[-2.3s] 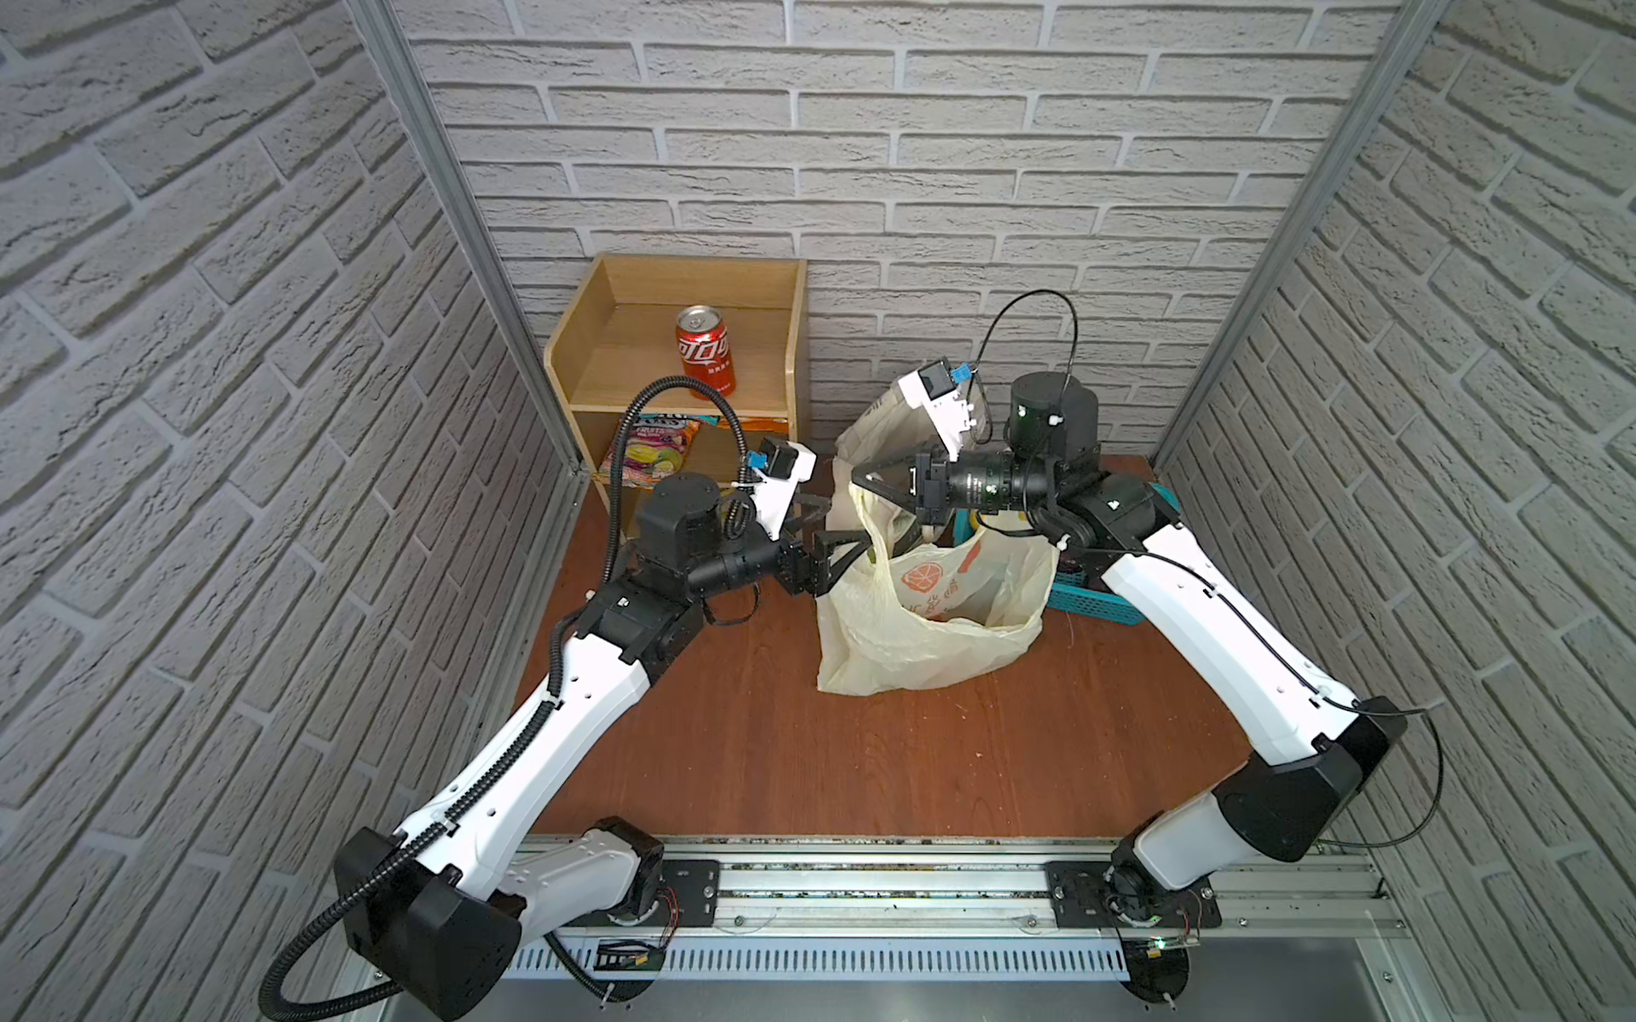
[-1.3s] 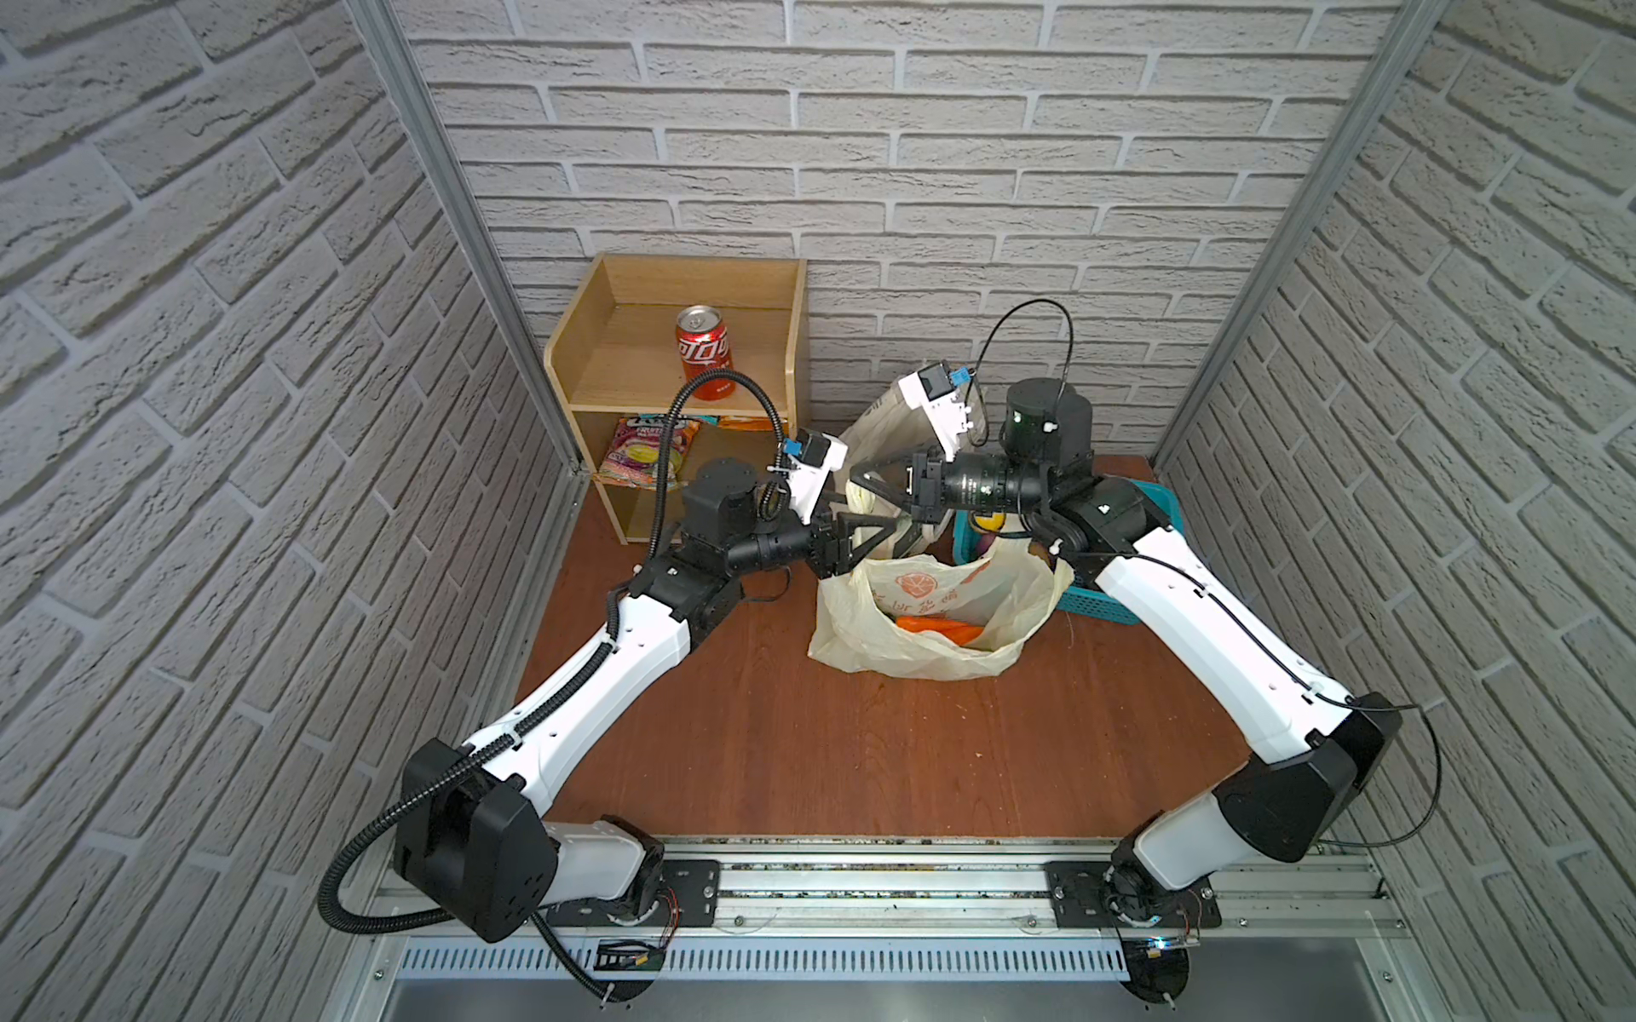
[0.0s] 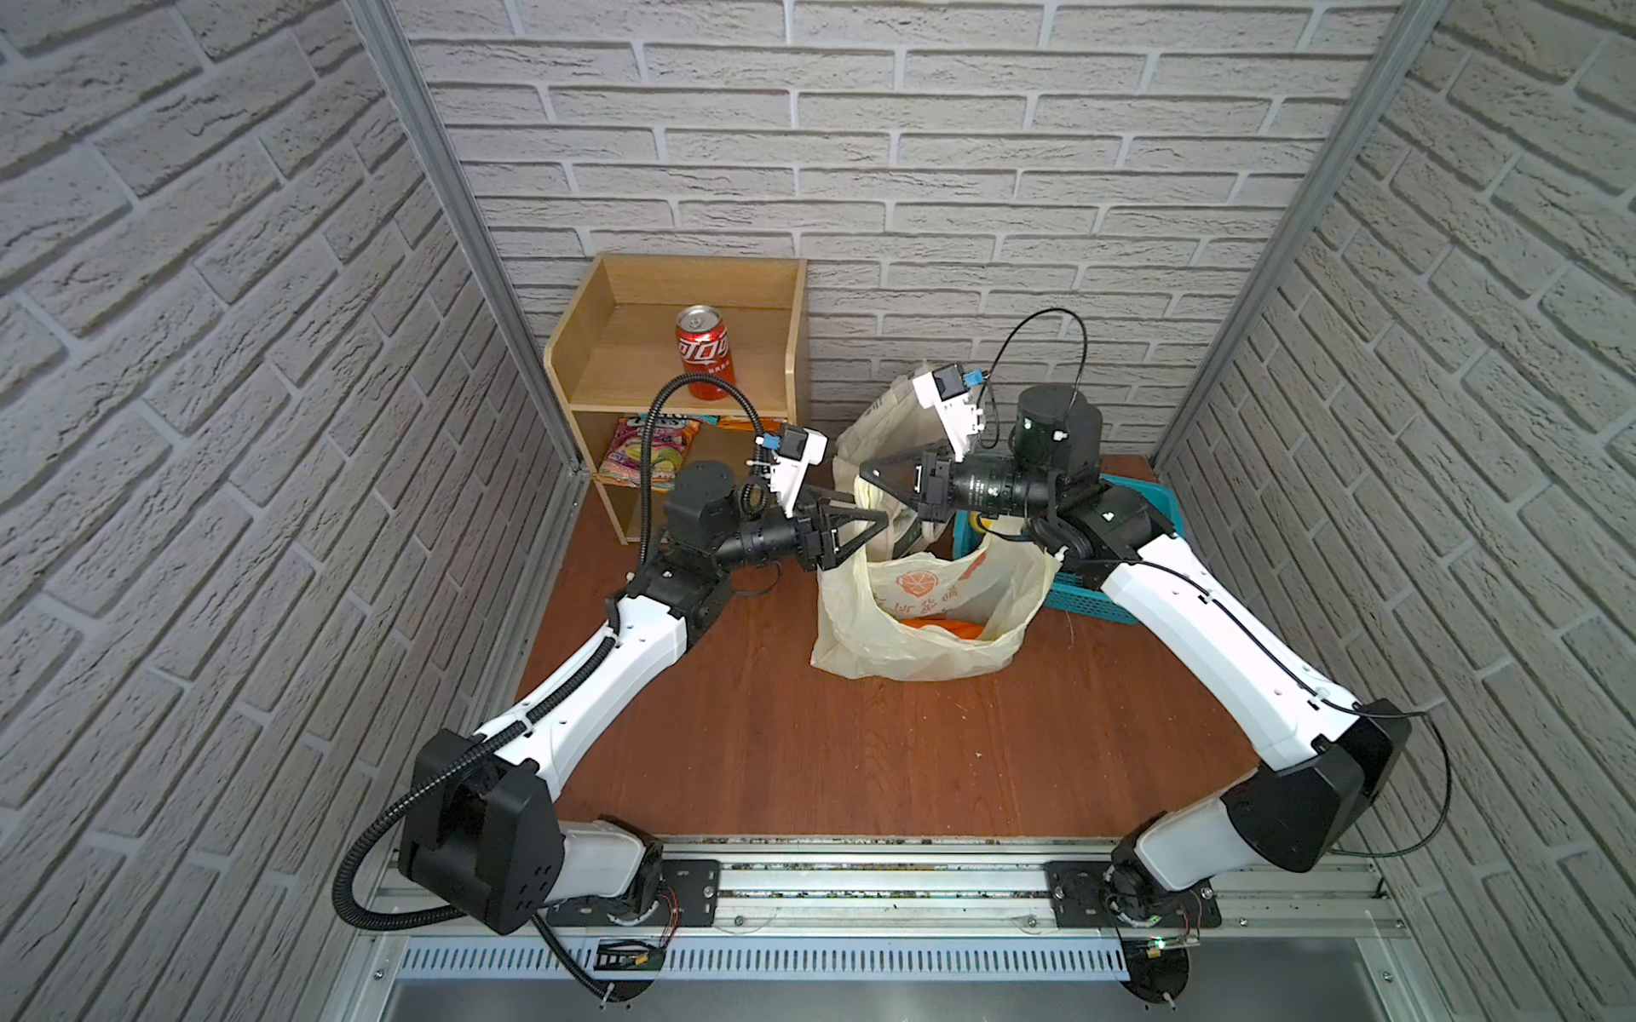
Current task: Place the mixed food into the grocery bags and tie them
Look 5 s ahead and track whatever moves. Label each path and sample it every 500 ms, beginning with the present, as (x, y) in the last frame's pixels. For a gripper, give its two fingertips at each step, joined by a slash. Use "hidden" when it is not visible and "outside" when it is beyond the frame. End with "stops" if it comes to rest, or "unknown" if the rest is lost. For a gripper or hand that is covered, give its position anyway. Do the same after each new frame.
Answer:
robot's left gripper: (868, 504)/(885, 520) (867, 537)/(881, 548) (873, 543)/(873, 543) (870, 547)/(870, 547) (873, 541)/(873, 542) (849, 521)/(849, 521) stops
robot's right gripper: (864, 469)/(865, 468) (870, 464)/(870, 464) (881, 458)/(894, 452) (1011, 459)/(1053, 444) (993, 491)/(1012, 486) (1050, 481)/(1051, 481) (1008, 479)/(1016, 481) (1002, 499)/(1042, 484) (1028, 540)/(1069, 534) (998, 537)/(1030, 533) (990, 524)/(997, 523)

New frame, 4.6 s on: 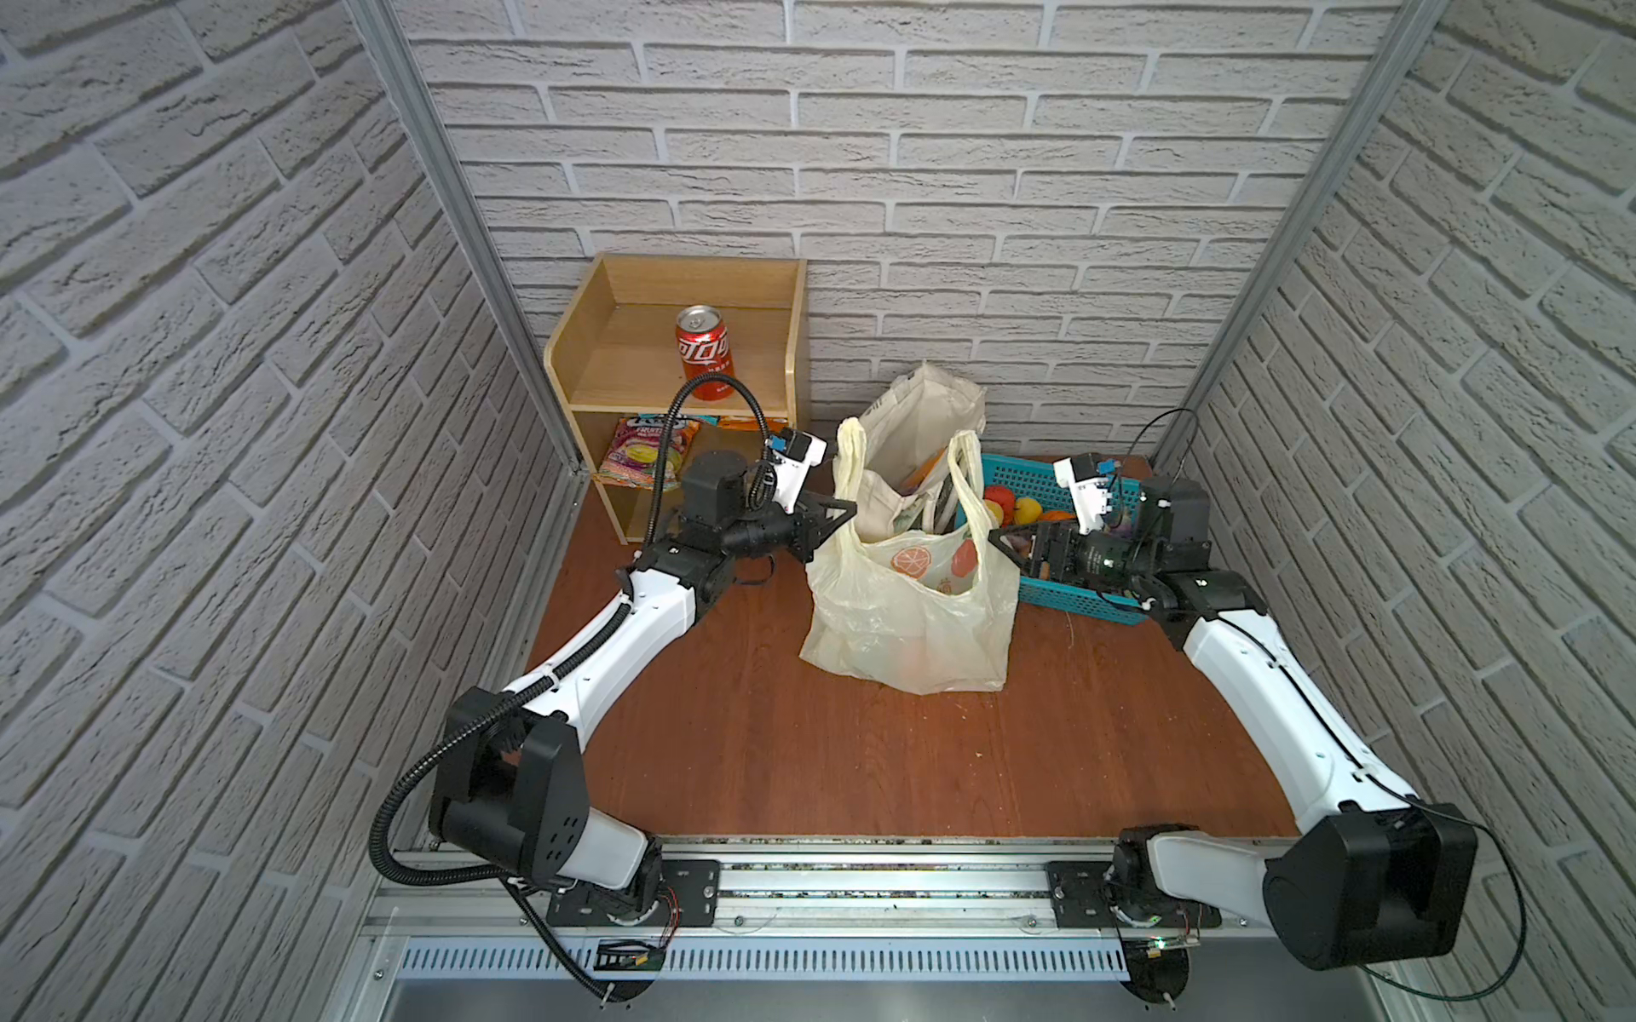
robot's left gripper: (854, 509)/(854, 509) (856, 509)/(856, 510) (858, 514)/(858, 514) (866, 518)/(866, 519) (875, 520)/(875, 520) (876, 523)/(876, 523) (878, 520)/(878, 521) (884, 523)/(884, 523) (885, 526)/(885, 526) (859, 511)/(859, 511) (859, 509)/(860, 509)
robot's right gripper: (992, 535)/(1021, 532) (989, 523)/(998, 522) (1005, 516)/(1033, 504) (979, 512)/(1006, 505) (973, 493)/(982, 491) (990, 486)/(1009, 474) (980, 512)/(1009, 498) (957, 499)/(987, 490) (948, 510)/(968, 507) (983, 484)/(983, 483) (946, 541)/(948, 540)

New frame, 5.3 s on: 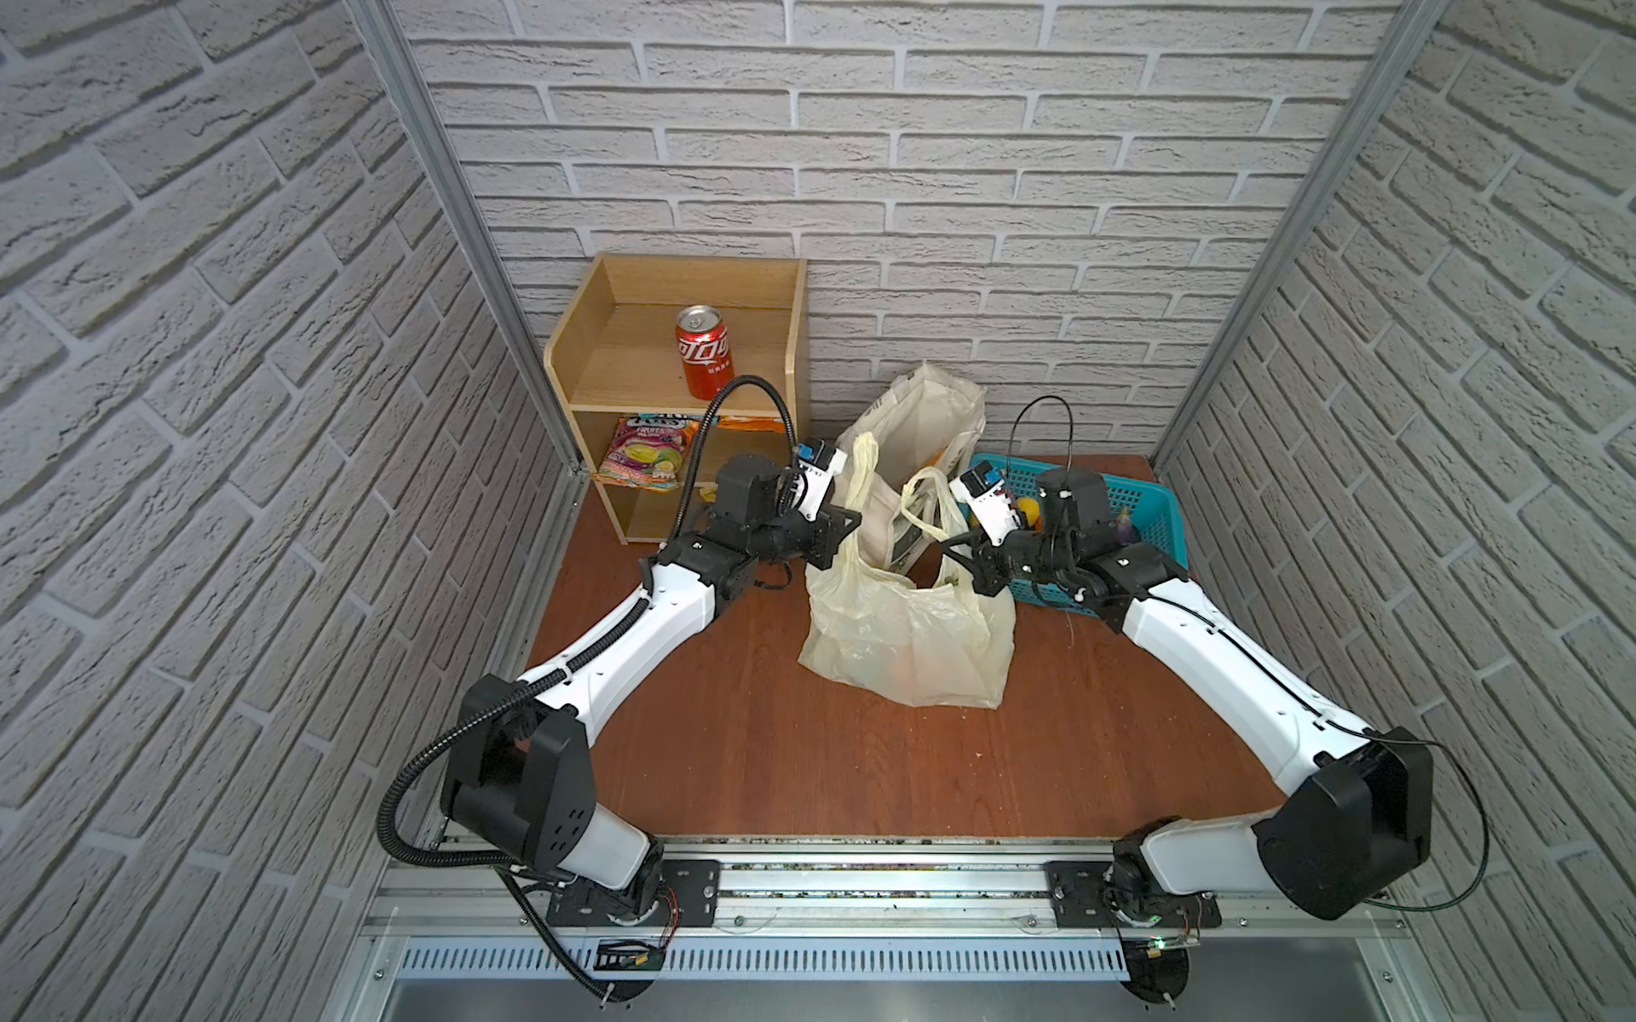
robot's left gripper: (859, 519)/(860, 520) (877, 528)/(877, 528) (872, 538)/(881, 548) (868, 532)/(880, 546) (868, 525)/(880, 539) (871, 530)/(872, 530) (867, 539)/(867, 539) (876, 538)/(876, 538) (885, 546)/(885, 546) (884, 547)/(885, 547) (868, 538)/(868, 539)
robot's right gripper: (940, 548)/(942, 547) (913, 543)/(913, 541) (910, 540)/(911, 539) (902, 545)/(903, 544) (894, 557)/(895, 556) (900, 558)/(901, 556) (924, 543)/(942, 528) (936, 516)/(961, 500) (899, 473)/(921, 469) (888, 470)/(890, 470) (918, 496)/(919, 496)

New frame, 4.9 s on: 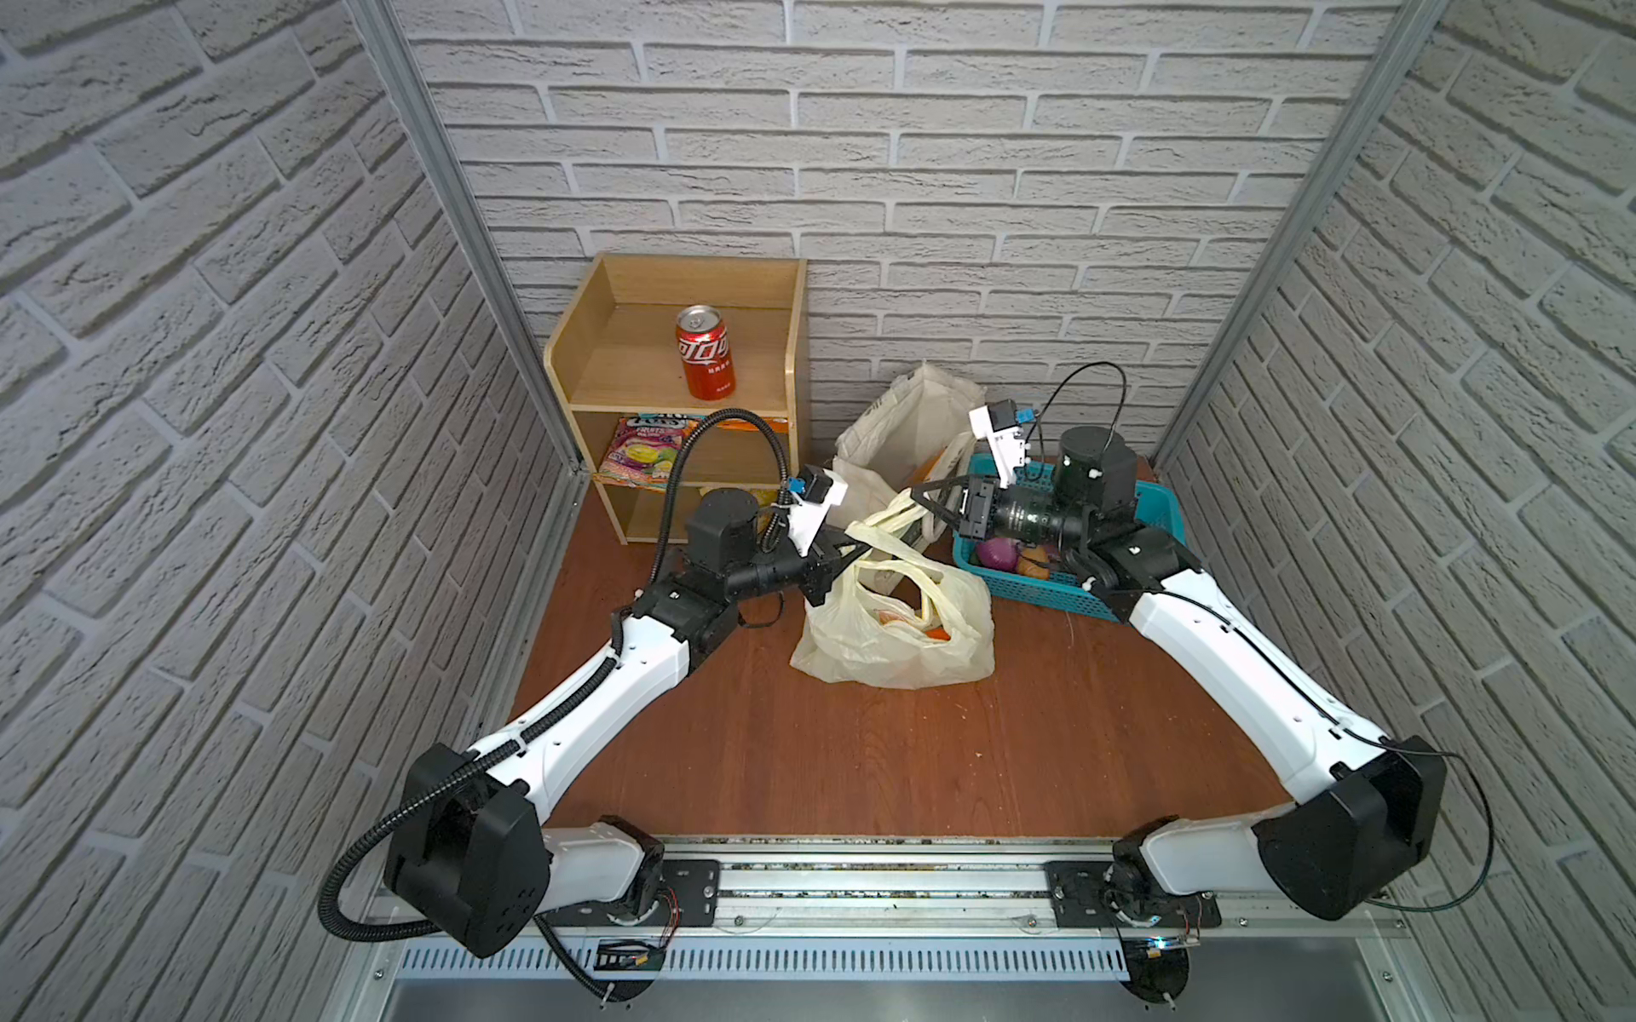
robot's left gripper: (868, 539)/(868, 540) (871, 540)/(871, 540) (864, 558)/(864, 559) (842, 555)/(855, 564) (826, 582)/(844, 597) (839, 578)/(841, 580) (840, 552)/(840, 552) (845, 546)/(845, 546) (842, 545)/(852, 551) (814, 566)/(837, 584) (821, 571)/(844, 591)
robot's right gripper: (916, 489)/(917, 489) (909, 551)/(910, 551) (872, 595)/(873, 594) (873, 596)/(874, 595) (873, 596)/(874, 595) (878, 592)/(880, 592) (876, 593)/(877, 592) (863, 600)/(864, 599) stops

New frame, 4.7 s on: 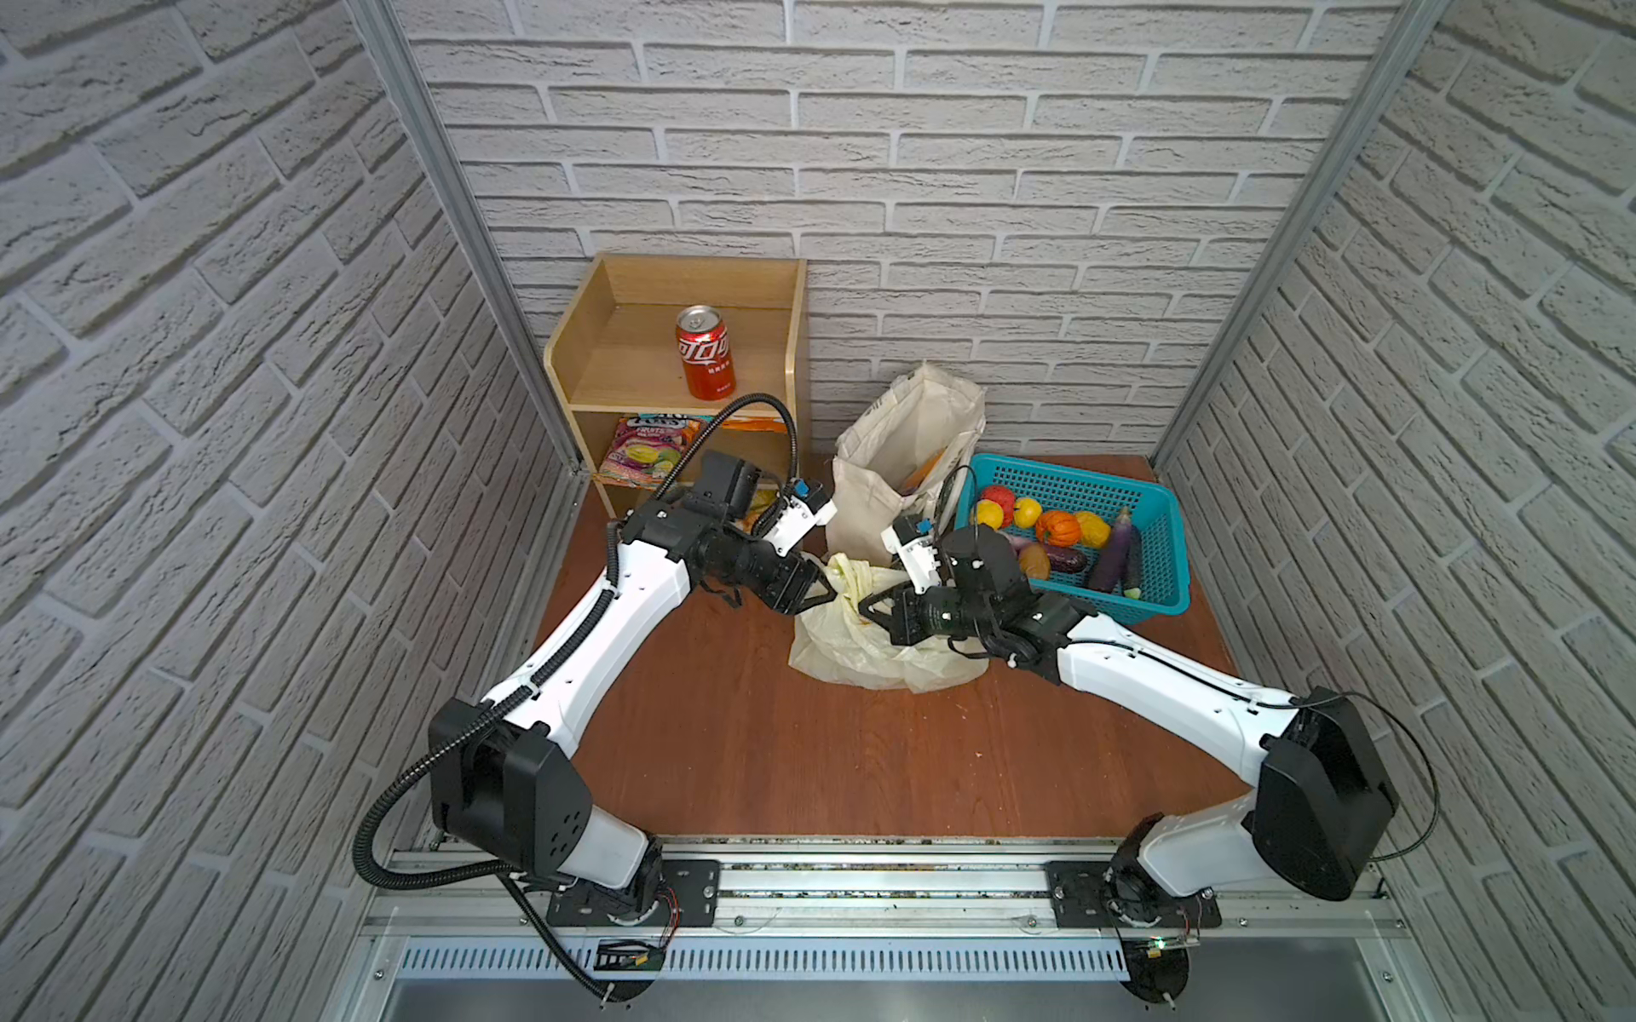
robot's left gripper: (810, 575)/(833, 594) (833, 567)/(856, 587) (850, 572)/(870, 589) (859, 574)/(880, 591) (876, 577)/(876, 577) (856, 564)/(856, 564) stops
robot's right gripper: (860, 608)/(861, 608) (861, 613)/(862, 612) (862, 617)/(863, 616) (862, 617)/(863, 616) (864, 621)/(873, 618) (898, 581)/(922, 584) (877, 567)/(895, 584) (879, 558)/(896, 576) (859, 585)/(875, 604) (884, 590)/(899, 608) (894, 591)/(905, 601)

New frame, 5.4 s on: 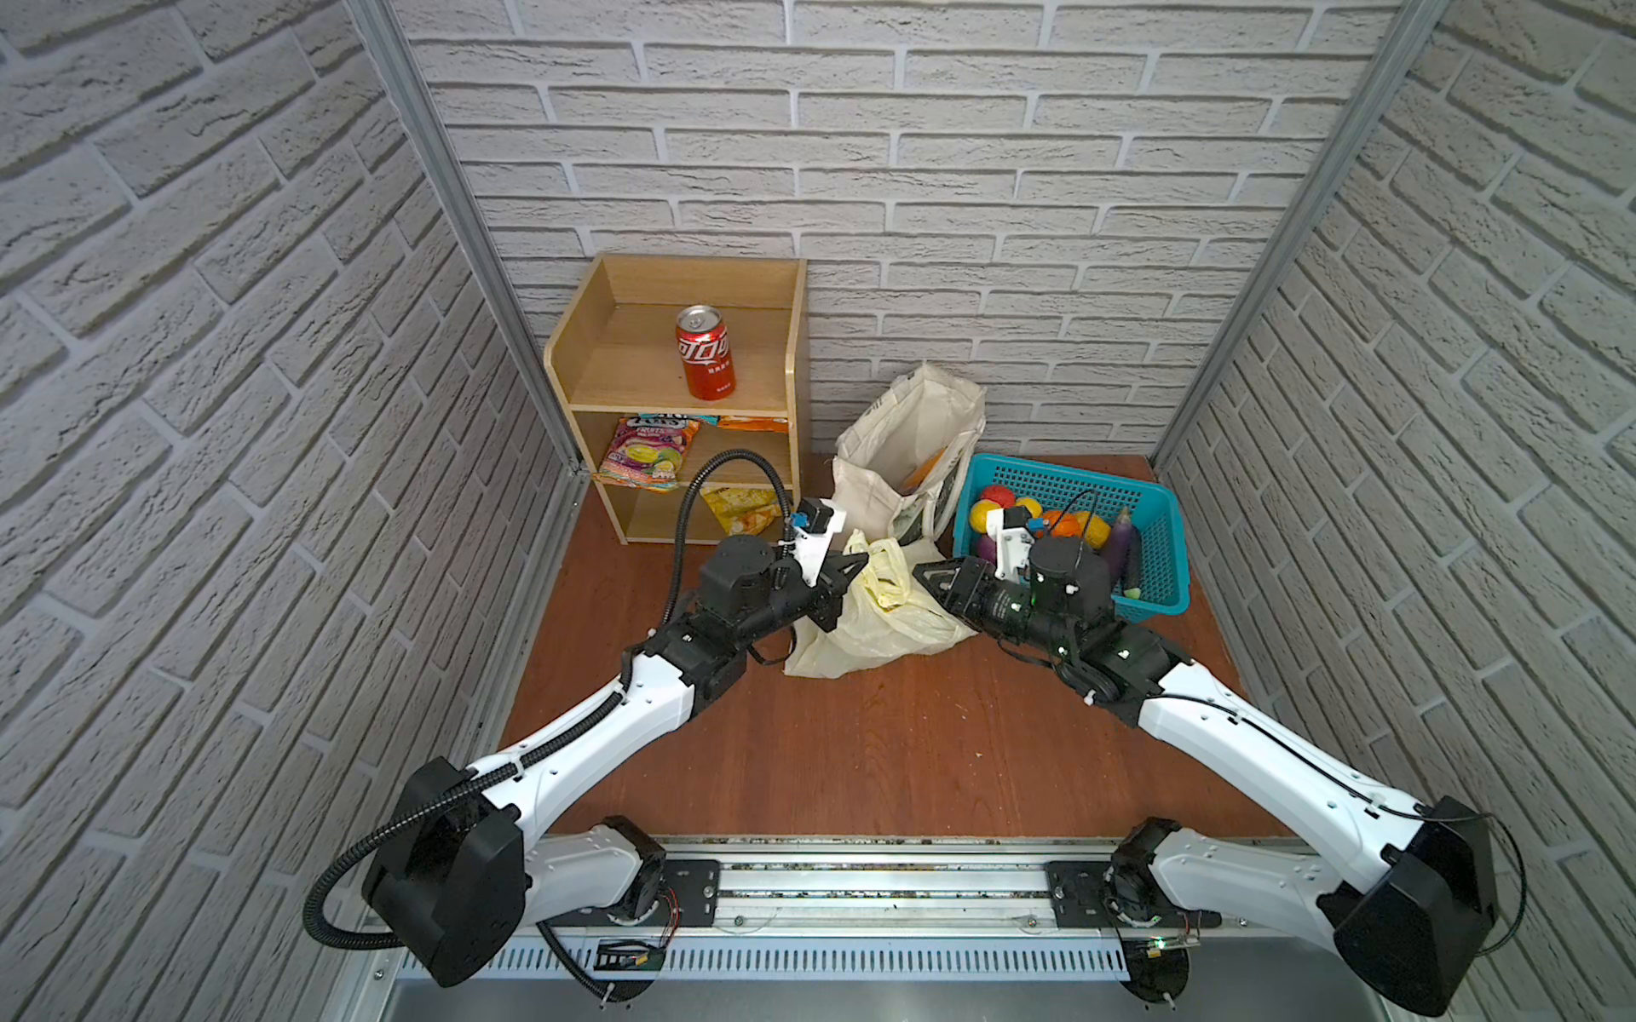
robot's right gripper: (915, 570)/(928, 581) (895, 587)/(896, 588) (877, 588)/(878, 589) (873, 560)/(875, 562) (907, 584)/(924, 599) (895, 548)/(913, 567) (877, 547)/(896, 567) (914, 547)/(932, 562) (909, 581)/(914, 584) (875, 590)/(876, 590) (859, 568)/(861, 570)

